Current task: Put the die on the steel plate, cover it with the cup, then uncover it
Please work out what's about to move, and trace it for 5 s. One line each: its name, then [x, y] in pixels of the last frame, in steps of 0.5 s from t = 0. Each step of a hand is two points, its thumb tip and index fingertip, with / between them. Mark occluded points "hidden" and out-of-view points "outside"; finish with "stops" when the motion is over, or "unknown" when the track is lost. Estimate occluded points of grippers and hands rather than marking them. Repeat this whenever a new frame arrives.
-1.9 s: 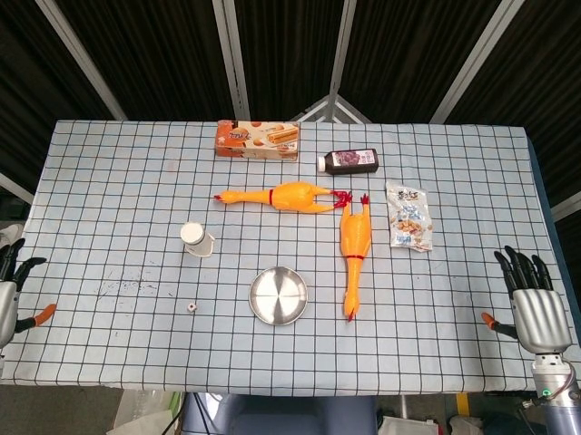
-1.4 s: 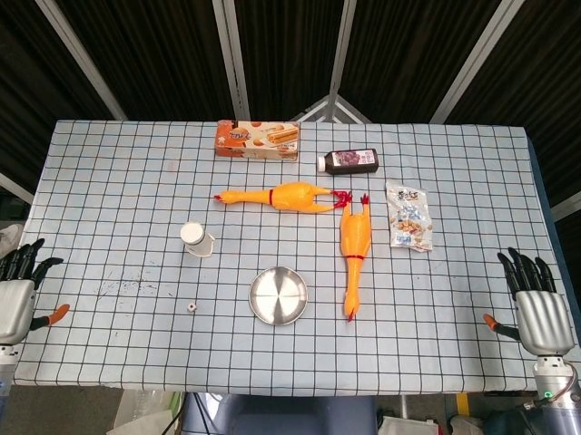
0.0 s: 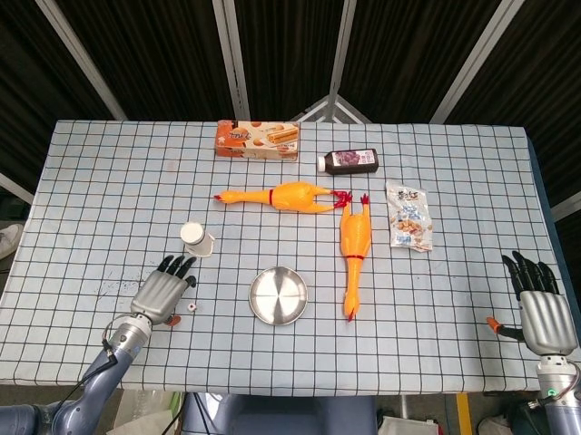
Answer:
small white die: [192, 307] [192, 307] [192, 307] [192, 307] [192, 308] [193, 309] [228, 295] [279, 288] [286, 287] [262, 280] [275, 295]
left robot hand: [179, 318]/[194, 285] [186, 315]/[197, 293] [187, 317]/[196, 298] [188, 317]/[194, 302] [191, 316]/[196, 303] [193, 314]/[197, 304] [227, 300]/[230, 290] [276, 295]/[282, 284] [283, 292]/[289, 281] [260, 286]/[266, 275] [268, 300]/[277, 284]

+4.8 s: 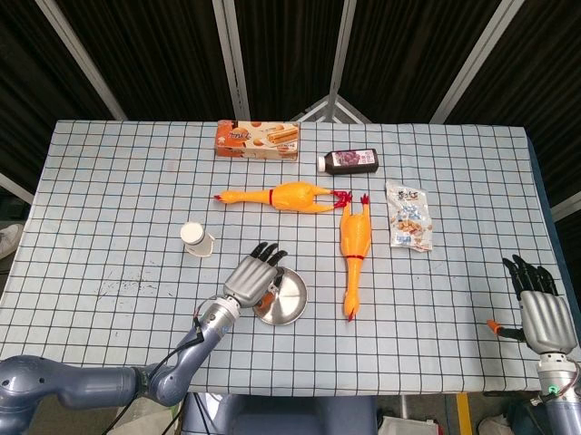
small white die: [274, 290] [276, 302] stops
left robot hand: [271, 295]/[277, 285] [263, 307]/[278, 282] [260, 297]/[281, 246] [199, 265]/[207, 206] [194, 256]/[202, 207] [200, 255]/[208, 216] [196, 254]/[203, 221] [199, 253]/[206, 221] [201, 256]/[209, 225] [194, 256]/[202, 228] [187, 262]/[194, 231]

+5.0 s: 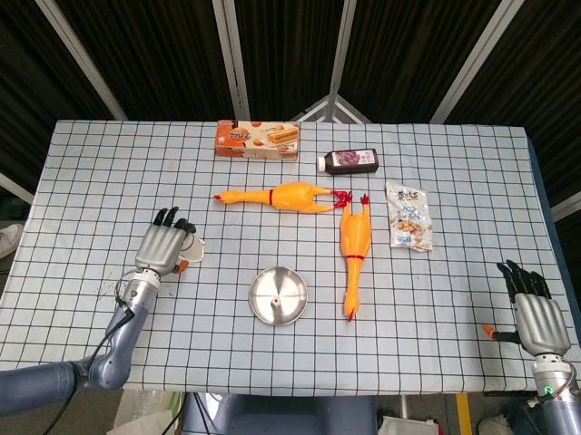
white paper cup: [188, 246] [184, 247] [186, 247] [221, 246] [264, 278] [281, 295] [277, 296] [275, 293] [274, 286] [282, 295] [280, 297]
left robot hand: [187, 262]/[194, 231] [183, 259]/[189, 227] [185, 258]/[191, 228] [219, 258]/[223, 230] [264, 292]/[273, 265] [282, 309]/[292, 284] [276, 310]/[286, 286] [274, 306]/[284, 283] [273, 297]/[285, 275] [285, 309]/[296, 286] [282, 312]/[292, 288]
right robot hand: [483, 326]/[497, 264] [483, 327]/[497, 266] [483, 327]/[497, 266] [485, 326]/[499, 264] [491, 325]/[508, 263] [494, 324]/[512, 263] [493, 324]/[511, 263] stops

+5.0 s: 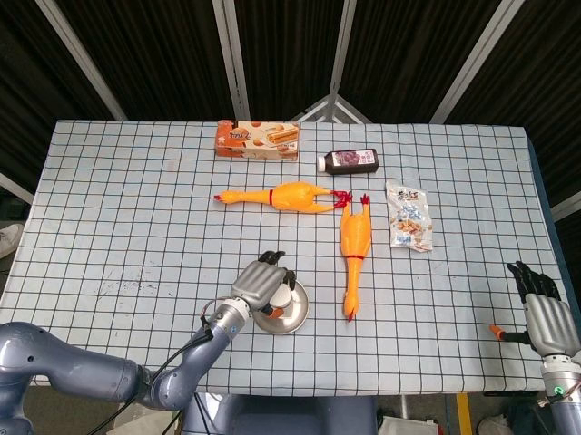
white paper cup: [280, 297] [275, 287] [283, 299] [284, 318] [277, 292] [277, 292] [275, 303] [271, 295] [267, 293] [260, 291] [257, 290]
round steel plate: [280, 305] [276, 299] [279, 304] [281, 323] [274, 301] [272, 296] [272, 296] [272, 296] [272, 296] [267, 293] [264, 291]
left robot hand: [282, 312]/[292, 288] [278, 300]/[287, 277] [287, 313]/[298, 291] [290, 332]/[299, 310] [279, 304]/[291, 283] [280, 306]/[292, 286] [282, 324]/[292, 305] [277, 308]/[288, 287] [264, 305]/[279, 283] [255, 300]/[269, 277] [252, 299]/[267, 275]

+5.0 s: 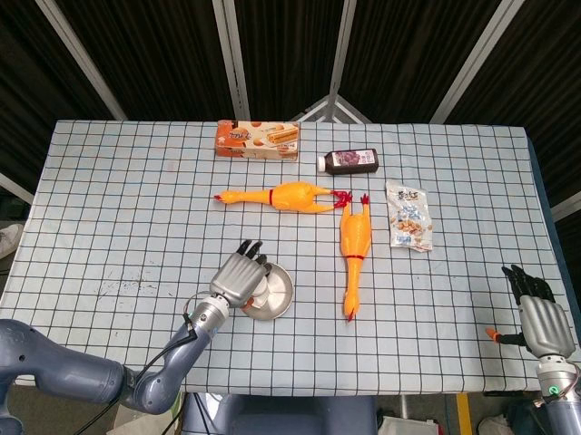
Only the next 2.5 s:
white paper cup: [257, 290] [256, 289] [261, 283] [228, 256] [183, 247] [184, 251]
left robot hand: [252, 299]/[267, 275] [251, 297]/[266, 274] [256, 293]/[270, 269] [223, 266]/[233, 240] [180, 256]/[185, 231] [183, 267]/[193, 232]

